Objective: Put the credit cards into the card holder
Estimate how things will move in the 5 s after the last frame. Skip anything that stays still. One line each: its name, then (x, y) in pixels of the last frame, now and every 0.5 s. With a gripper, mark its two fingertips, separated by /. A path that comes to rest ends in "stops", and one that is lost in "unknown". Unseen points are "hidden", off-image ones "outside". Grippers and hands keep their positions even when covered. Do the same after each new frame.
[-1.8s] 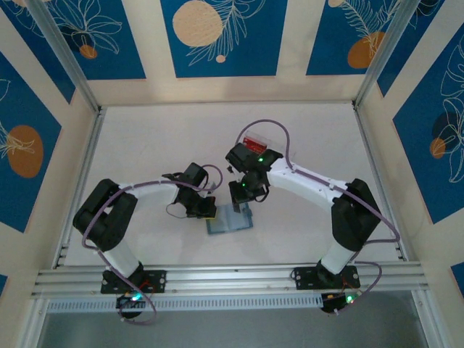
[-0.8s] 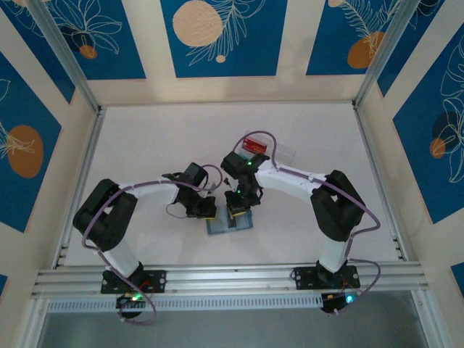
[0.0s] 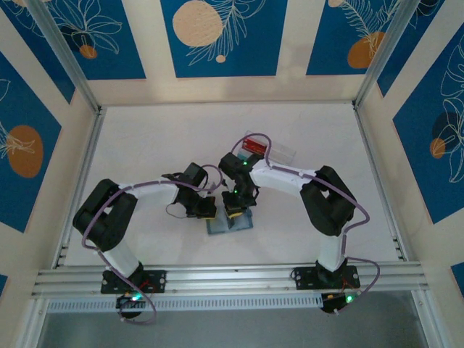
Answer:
robot's right gripper: (231, 215)/(232, 215) (229, 212)/(230, 212) (232, 209)/(233, 209) (231, 210)/(232, 210) (230, 216)/(231, 216) (231, 220)/(231, 220) (226, 217)/(227, 217) (222, 217)/(228, 218) (223, 217)/(232, 218) (223, 217)/(234, 218) (225, 213)/(237, 214)

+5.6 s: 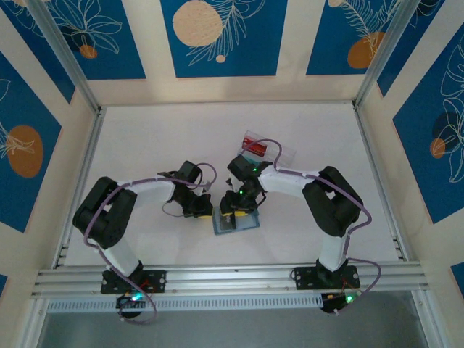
robot's right gripper: (224, 214)/(236, 214) (219, 212)/(230, 213) (230, 201)/(239, 200) (240, 202)/(249, 201) (239, 205)/(247, 204) (243, 204)/(251, 203) (239, 205)/(241, 205) (228, 209)/(232, 208) (222, 210)/(233, 209) (224, 213)/(239, 209) (231, 214)/(248, 207)

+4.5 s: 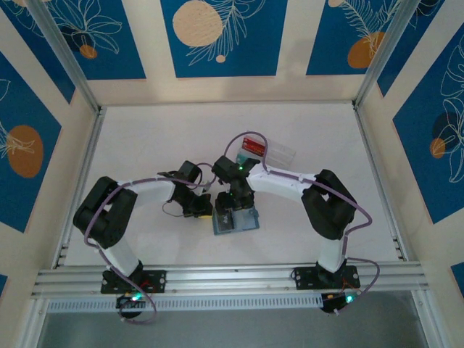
robot's right gripper: (224, 213)/(239, 209) (231, 214)/(248, 207) (229, 214)/(244, 207) (228, 213)/(244, 206) (225, 212)/(238, 207) (224, 212)/(235, 209) (235, 216)/(248, 212) (239, 215)/(250, 212) (225, 213)/(233, 212) (227, 214)/(234, 213) (231, 215)/(238, 214)

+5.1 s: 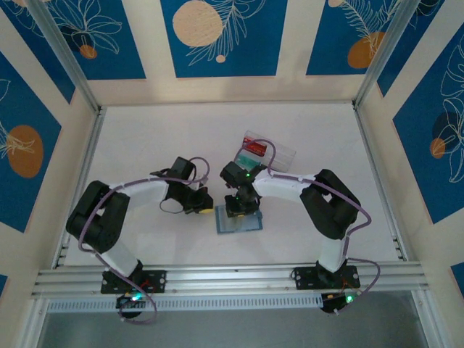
robot's left gripper: (213, 209)/(214, 209) (222, 210)/(222, 210) stops
robot's right gripper: (232, 215)/(238, 214) (235, 215)/(238, 215) (237, 214)/(240, 213) (243, 214)/(253, 211) (230, 226)/(248, 216) (238, 217)/(253, 209) (229, 228)/(250, 215) (230, 226)/(249, 212) (239, 220)/(259, 210) (267, 197)/(288, 198) (270, 170)/(289, 166)

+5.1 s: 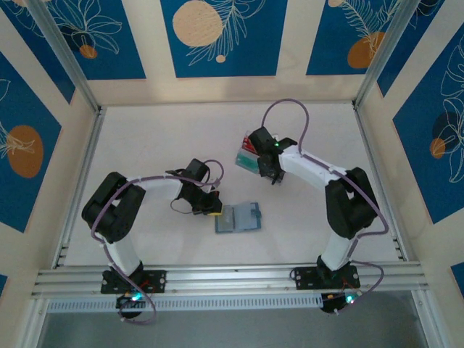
black credit card: (272, 173) (272, 173) (271, 175) (260, 180) (253, 183) (255, 182) (258, 181) (260, 180) (262, 179) stops
clear plastic card tray: (265, 157) (265, 157) (265, 157) (259, 161) (254, 162) (254, 162) (255, 162) (257, 161) (258, 160) stops
robot's right gripper: (269, 168)/(288, 163) (265, 170)/(280, 164) (265, 172)/(278, 167) (250, 181)/(263, 177) (247, 182)/(260, 175) (253, 179)/(263, 172) (256, 177)/(264, 171) (259, 175)/(265, 171) (261, 172)/(267, 167) stops

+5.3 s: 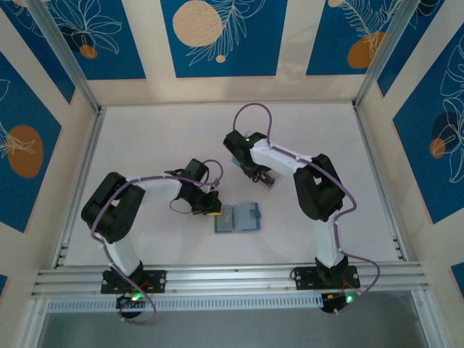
black credit card: (265, 178) (265, 178) (268, 176) (270, 174) (272, 173) (271, 172) (270, 172) (268, 170) (267, 167) (251, 165) (238, 203)
clear plastic card tray: (260, 159) (261, 159) (263, 158) (264, 157) (265, 156) (265, 156) (265, 156) (265, 155) (267, 152) (268, 153) (270, 151)
robot's right gripper: (261, 172)/(268, 166) (262, 175)/(269, 170) (265, 173)/(272, 167) (267, 171)/(275, 165) (269, 170)/(275, 165) (269, 169)/(274, 165) (269, 170)/(272, 168) (269, 169)/(271, 168) (269, 165)/(269, 165) (259, 160)/(259, 160) (241, 203)/(241, 202)

